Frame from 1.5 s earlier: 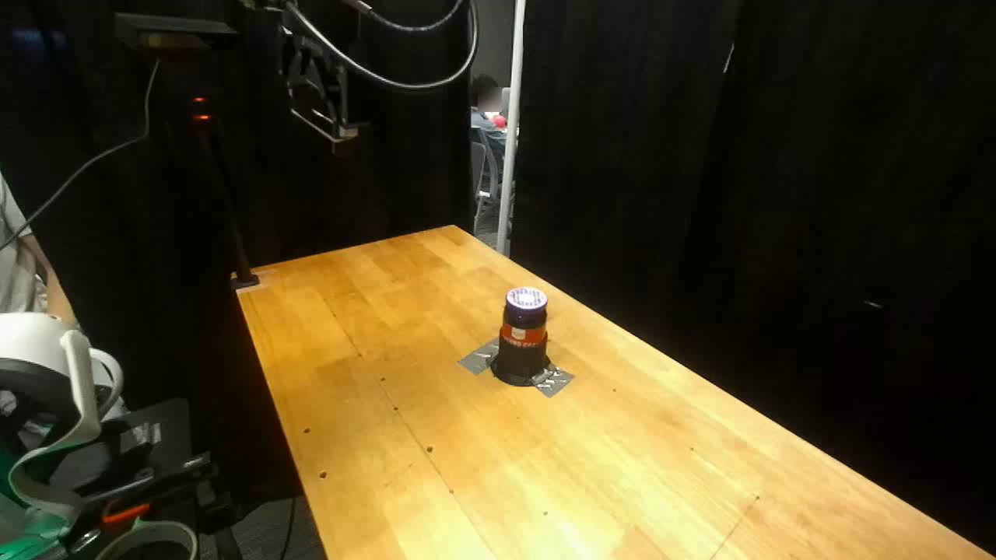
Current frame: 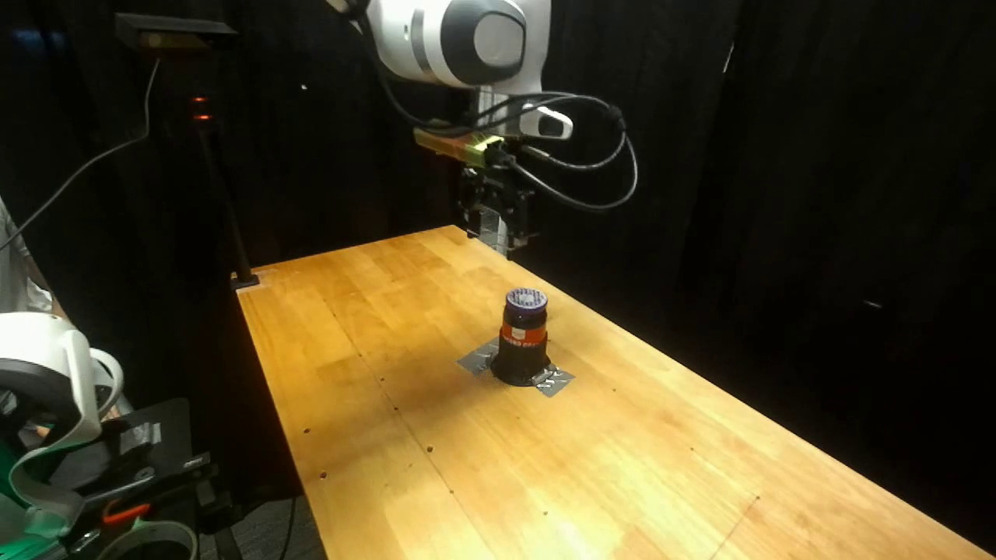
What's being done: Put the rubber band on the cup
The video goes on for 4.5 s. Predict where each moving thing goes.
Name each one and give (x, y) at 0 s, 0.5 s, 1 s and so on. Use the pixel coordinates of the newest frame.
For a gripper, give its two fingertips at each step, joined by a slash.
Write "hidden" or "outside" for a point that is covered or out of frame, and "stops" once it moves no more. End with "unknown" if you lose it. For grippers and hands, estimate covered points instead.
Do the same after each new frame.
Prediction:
thin rubber band: (492, 243) (506, 266) (520, 289) (528, 309) (518, 317) (507, 324) (508, 323) (512, 317) stops
gripper: (511, 256)/(473, 236) (553, 302)/(518, 279) (558, 321)/(523, 296) (542, 326)/(508, 297) (518, 332)/(486, 298) (511, 345)/(487, 318) (489, 339)/(484, 333) (490, 331)/(489, 331) (491, 322)/(491, 322) (497, 317)/(497, 317)

